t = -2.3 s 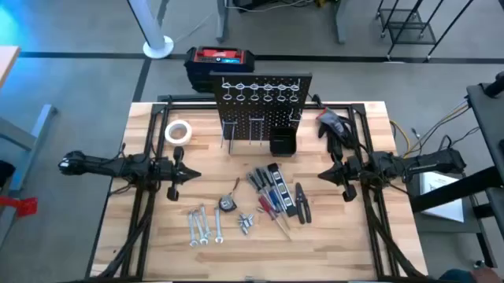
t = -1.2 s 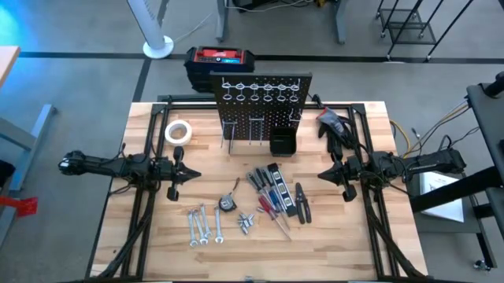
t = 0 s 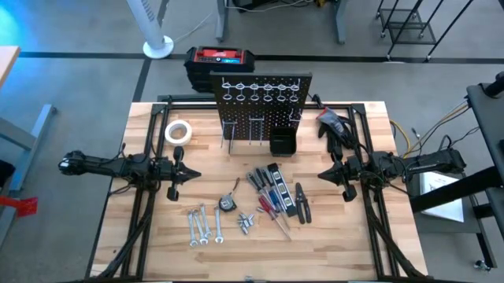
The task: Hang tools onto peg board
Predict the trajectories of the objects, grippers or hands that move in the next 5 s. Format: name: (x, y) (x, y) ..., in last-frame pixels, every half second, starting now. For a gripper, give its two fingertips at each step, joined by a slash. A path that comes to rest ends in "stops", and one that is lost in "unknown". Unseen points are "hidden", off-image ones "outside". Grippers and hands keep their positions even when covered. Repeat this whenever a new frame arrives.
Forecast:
black pliers: (302, 204) (302, 204) (302, 204) (302, 204) (302, 204) (302, 204) (302, 204) (303, 202) (298, 194) (291, 186) (275, 186)
robot's left gripper: (201, 175)/(201, 175) (200, 169)/(200, 169) (200, 167)/(200, 167) (200, 166)/(200, 166) (201, 155)/(202, 158) (203, 155)/(204, 158) (204, 158)/(206, 161) (204, 158)/(206, 161) (203, 152)/(205, 156) (208, 151)/(209, 155) (224, 164)/(225, 168)
robot's right gripper: (318, 176)/(318, 176) (318, 176)/(318, 176) (313, 165)/(313, 165) (311, 176)/(311, 176) (308, 174)/(309, 173) (305, 188)/(309, 187) (303, 204)/(308, 200) (311, 202)/(314, 200) (312, 197)/(314, 196) (298, 185)/(300, 183) (283, 184)/(284, 181)

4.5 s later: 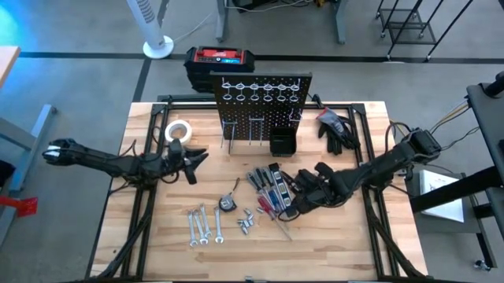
black pliers: (292, 186) (276, 186) (266, 186) (264, 183) (264, 182) (266, 182) (267, 173) (270, 165) (278, 167) (281, 161) (285, 158)
robot's left gripper: (206, 151)/(208, 154) (223, 163)/(224, 167) (248, 172)/(250, 183) (256, 172)/(258, 183) (258, 176)/(258, 179) (260, 178)/(260, 178) (260, 170)/(260, 170) (247, 163)/(247, 163) (257, 167)/(257, 167) (259, 160)/(259, 160) (266, 160)/(266, 160)
robot's right gripper: (299, 185)/(300, 184) (284, 183)/(285, 181) (276, 183)/(277, 181) (276, 180)/(277, 178) (276, 179)/(277, 177) (277, 180)/(279, 177) (296, 187)/(302, 181) (288, 188)/(293, 181) (282, 185)/(285, 175) (289, 182)/(290, 170) (288, 169)/(289, 158)

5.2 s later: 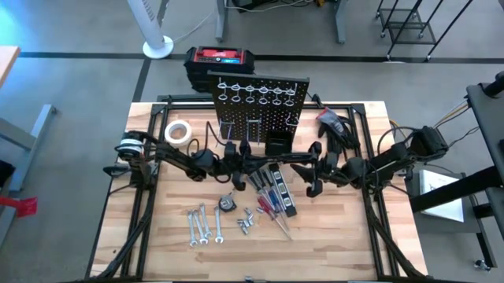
black pliers: (287, 158) (287, 160) (298, 132) (301, 120) (298, 121) (296, 124) (288, 128) (277, 138) (278, 137) (281, 133) (285, 129)
black pegboard with bin: (257, 113) (257, 113) (257, 113) (255, 114) (253, 115) (253, 115) (250, 115) (242, 117) (242, 117) (246, 114) (249, 111)
robot's left gripper: (268, 161)/(268, 161) (270, 165)/(270, 167) (259, 165)/(259, 171) (249, 159)/(249, 166) (247, 162)/(247, 167) (247, 161)/(248, 167) (242, 159)/(242, 164) (221, 151)/(221, 157) (209, 137)/(211, 144) (203, 132)/(206, 137) (197, 123)/(201, 128)
robot's right gripper: (290, 164)/(290, 158) (291, 161)/(291, 160) (307, 131)/(308, 130) (304, 115)/(304, 114) (295, 124)/(295, 123) (289, 126)/(290, 121) (302, 122)/(306, 111) (298, 129)/(301, 120) (290, 116)/(295, 105) (286, 107)/(289, 101) (294, 95)/(295, 91)

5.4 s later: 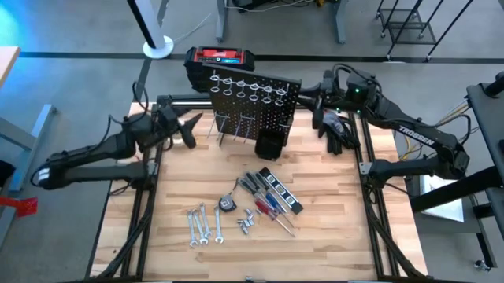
black pliers: (287, 126) (291, 127) (294, 127) (291, 123) (289, 120) (287, 117) (288, 116) stops
robot's left gripper: (197, 107)/(203, 114) (204, 88)/(211, 100) (219, 99)/(222, 110) (217, 120)/(219, 130) (212, 137)/(214, 146) (213, 148)/(216, 158) (210, 152)/(213, 162) (218, 171)/(221, 181) (224, 187)/(228, 195) (234, 191)/(237, 201) (231, 196)/(233, 203)
robot's right gripper: (294, 99)/(296, 94) (295, 105)/(298, 95) (290, 108)/(291, 102) (281, 110)/(282, 105) (274, 108)/(274, 103) (280, 93)/(281, 89) (289, 94)/(291, 87) (305, 111)/(308, 103) (291, 162)/(294, 156) (273, 197)/(276, 191) (271, 206)/(276, 198)

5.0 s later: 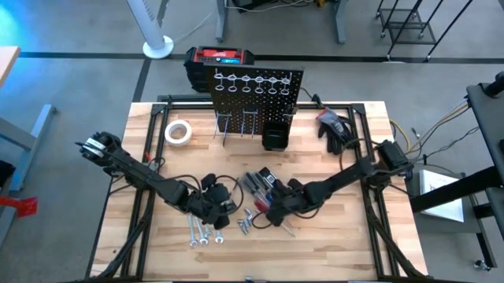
blue screwdriver: (278, 208) (278, 207) (280, 204) (292, 137) (315, 61) (301, 39) (295, 44) (297, 44) (298, 43) (294, 47) (287, 61)
robot's left gripper: (231, 196)/(233, 203) (230, 194)/(232, 201) (230, 192)/(232, 199) (231, 186)/(233, 194) (228, 181)/(230, 188) (227, 178)/(229, 186) (226, 177)/(229, 185) stops
robot's right gripper: (271, 206)/(276, 198) (274, 204)/(276, 201) (273, 197)/(276, 193) (280, 138)/(282, 132) (310, 54)/(313, 49) (294, 36)/(296, 32) (288, 43)/(290, 40) (289, 45)/(291, 41) (290, 45)/(292, 41) (289, 43)/(291, 39) (276, 62)/(278, 59)

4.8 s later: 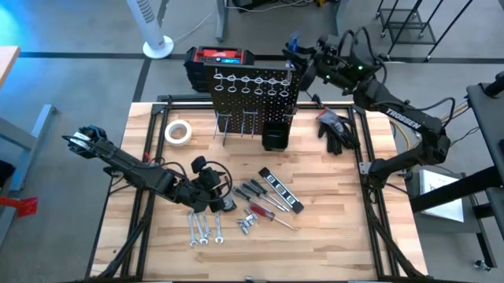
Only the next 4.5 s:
blue screwdriver: (291, 50) (283, 72) stops
robot's left gripper: (226, 173)/(229, 181) (226, 173)/(229, 181) (225, 173)/(229, 181) (225, 173)/(229, 180) (225, 173)/(229, 181) (227, 173)/(231, 181) (227, 173)/(231, 180) (226, 174)/(229, 181) (225, 176)/(229, 183) (232, 182)/(235, 189)
robot's right gripper: (284, 50)/(286, 47) (274, 69)/(276, 66) (280, 72)/(284, 64) (301, 82)/(305, 72) (301, 123)/(305, 114) (293, 111)/(296, 107) (283, 102)/(283, 102) (288, 116)/(288, 116) (294, 170)/(297, 164) (282, 206)/(285, 197)

